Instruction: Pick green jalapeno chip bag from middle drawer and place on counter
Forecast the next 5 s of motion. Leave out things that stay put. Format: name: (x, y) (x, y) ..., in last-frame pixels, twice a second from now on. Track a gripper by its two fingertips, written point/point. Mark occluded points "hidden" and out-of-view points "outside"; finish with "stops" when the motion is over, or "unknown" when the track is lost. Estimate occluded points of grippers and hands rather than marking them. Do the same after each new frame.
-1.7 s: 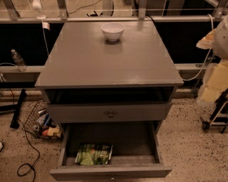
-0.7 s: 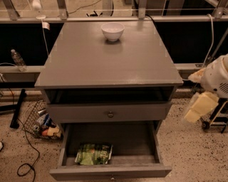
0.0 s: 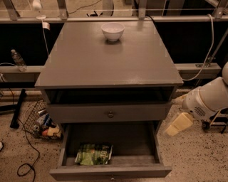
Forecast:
robot gripper: (165, 134)/(172, 101) (159, 142)/(169, 111) (152, 150)/(165, 122) (141, 152)/(155, 126) (132, 153)/(145, 127) (128, 155)/(141, 129) (120, 157)/(133, 132) (112, 157)/(126, 134) (108, 158)/(122, 136) (104, 160)/(119, 136) (101, 161)/(116, 136)

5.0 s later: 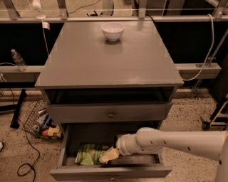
green jalapeno chip bag: (94, 154) (94, 154) (94, 154) (94, 154) (94, 154) (94, 154) (94, 154) (95, 153) (99, 148) (104, 142) (105, 141)
robot gripper: (101, 161)/(116, 136) (98, 160)/(114, 136) (96, 161)/(112, 136) (94, 161)/(110, 136) (94, 160)/(108, 136) (94, 160)/(107, 139) (96, 156)/(103, 145) (99, 152)/(101, 148) (103, 147)/(105, 144) (108, 141)/(108, 138) (110, 140)/(110, 137)

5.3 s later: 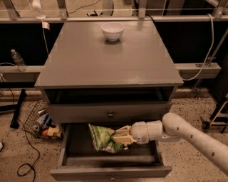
green jalapeno chip bag: (107, 139) (107, 137) (107, 133) (106, 117) (107, 110) (108, 103) (112, 89) (113, 71) (114, 56) (114, 53) (112, 52)
robot gripper: (112, 138)/(112, 135) (112, 136)/(113, 133) (113, 130)/(114, 126) (113, 114)/(114, 110) (113, 107)/(115, 102) (115, 100)/(116, 94) (117, 84)/(119, 77) (120, 66)/(121, 59) (120, 52)/(122, 46) (119, 49)/(121, 44) (116, 49)/(118, 43)

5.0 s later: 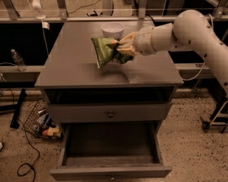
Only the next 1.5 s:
green jalapeno chip bag: (112, 52) (111, 55) (112, 58) (112, 58)
robot gripper: (116, 49)/(118, 43) (115, 50)/(116, 44) (113, 61)/(118, 36) (123, 64)/(133, 27)

